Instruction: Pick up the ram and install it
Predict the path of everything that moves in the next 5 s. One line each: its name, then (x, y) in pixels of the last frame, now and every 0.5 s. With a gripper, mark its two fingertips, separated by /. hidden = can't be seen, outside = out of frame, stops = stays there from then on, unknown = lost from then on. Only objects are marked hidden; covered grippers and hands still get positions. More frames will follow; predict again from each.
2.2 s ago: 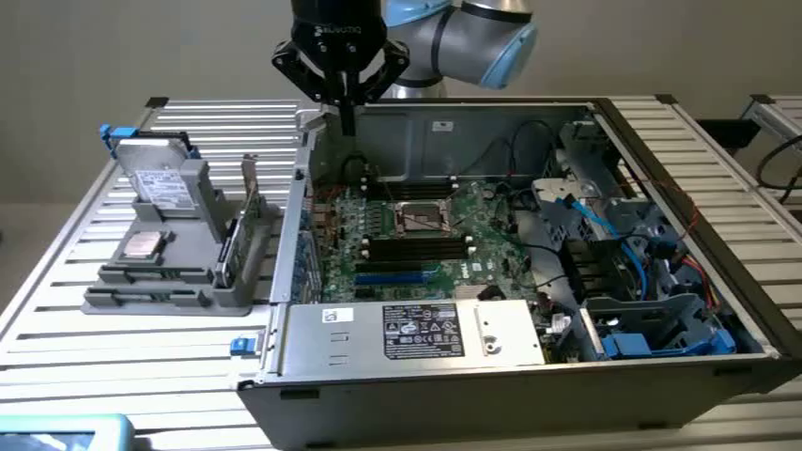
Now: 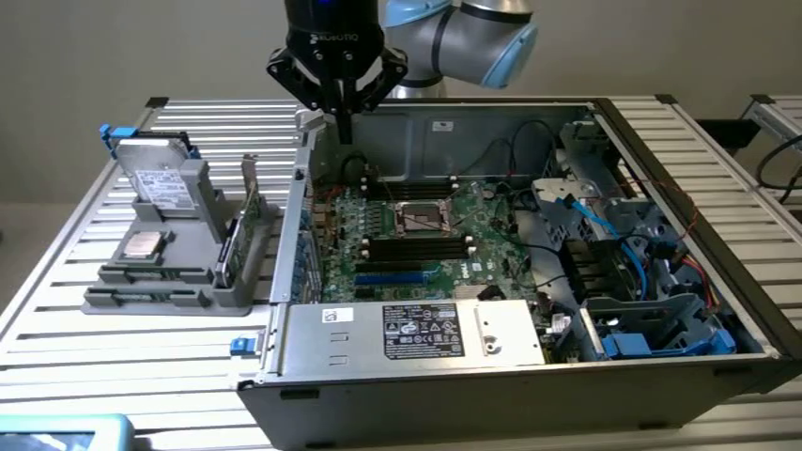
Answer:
gripper: (346, 139)/(345, 139) (337, 141)/(337, 141) (322, 144)/(321, 144) (304, 147)/(304, 147) (287, 149)/(286, 149) (268, 151)/(268, 151) (249, 153)/(249, 153) (233, 156)/(233, 156) (220, 161)/(220, 161) (207, 168)/(206, 168) (193, 177)/(193, 177)

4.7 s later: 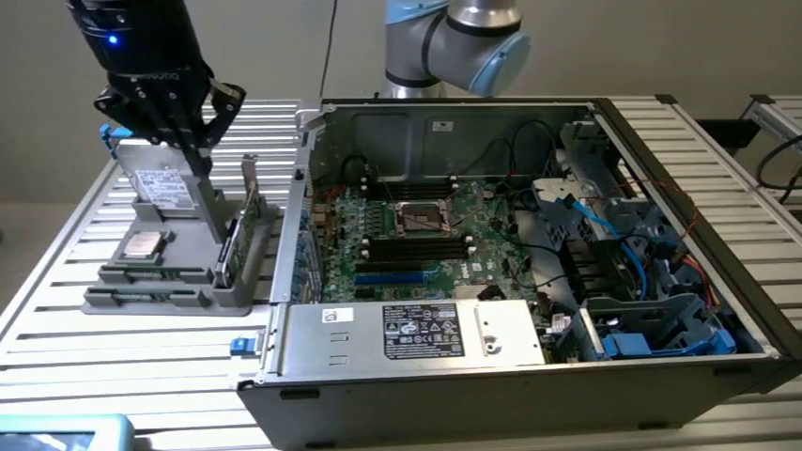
gripper: (202, 172)/(201, 172) (187, 180)/(186, 180) (169, 188)/(169, 188) (152, 195)/(151, 195) (137, 201)/(137, 201) (125, 205)/(125, 205) (112, 210)/(111, 210) (102, 214)/(101, 214) stops

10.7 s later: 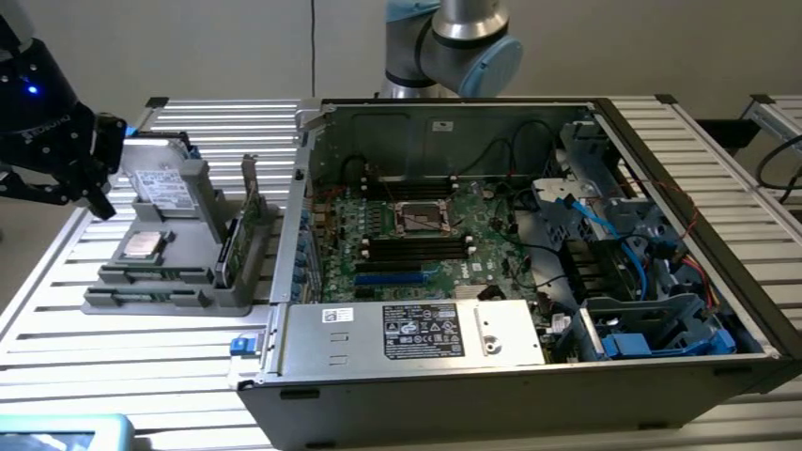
gripper: (105, 214)/(105, 214) (106, 214)/(105, 214) (106, 214)/(106, 214) (106, 214)/(106, 215) (107, 214)/(106, 215) (107, 214)/(107, 215) (107, 214)/(106, 215) (113, 210)/(103, 224) (117, 214)/(105, 232) (118, 224)/(106, 242) (123, 231)/(111, 249)

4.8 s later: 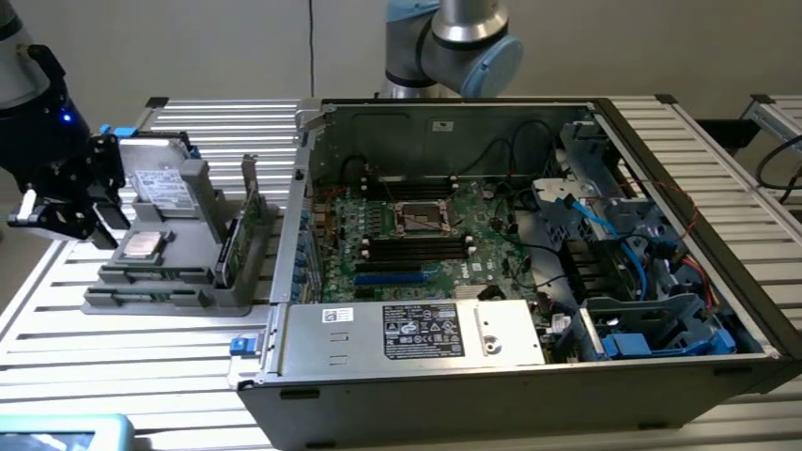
gripper: (121, 228)/(109, 246) (125, 234)/(114, 252) (130, 239)/(119, 257) (136, 244)/(126, 262) (139, 249)/(128, 267) (140, 254)/(129, 271) (143, 258)/(132, 276) (145, 263)/(135, 280) (148, 268)/(138, 286) (151, 273)/(141, 291) (155, 276)/(146, 293)

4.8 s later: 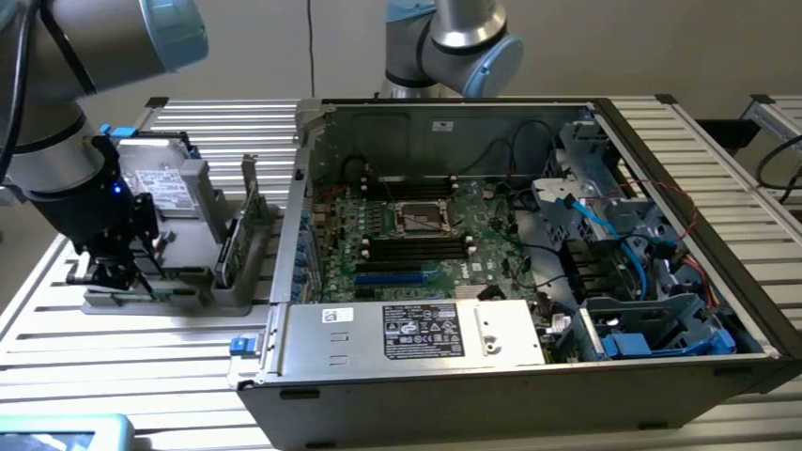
green RAM stick: (145, 297) (145, 297) (145, 297) (145, 297) (145, 297) (144, 295) (142, 292) (135, 283) (127, 274) (118, 264) (109, 253)
gripper: (154, 275)/(144, 293) (157, 277)/(148, 295) (158, 279)/(150, 297) (160, 282)/(151, 299) (161, 284)/(153, 301) (161, 287)/(154, 299) (154, 288)/(153, 289) (149, 281)/(148, 282) (141, 272)/(141, 274) (132, 261)/(131, 262) (123, 249)/(122, 250)

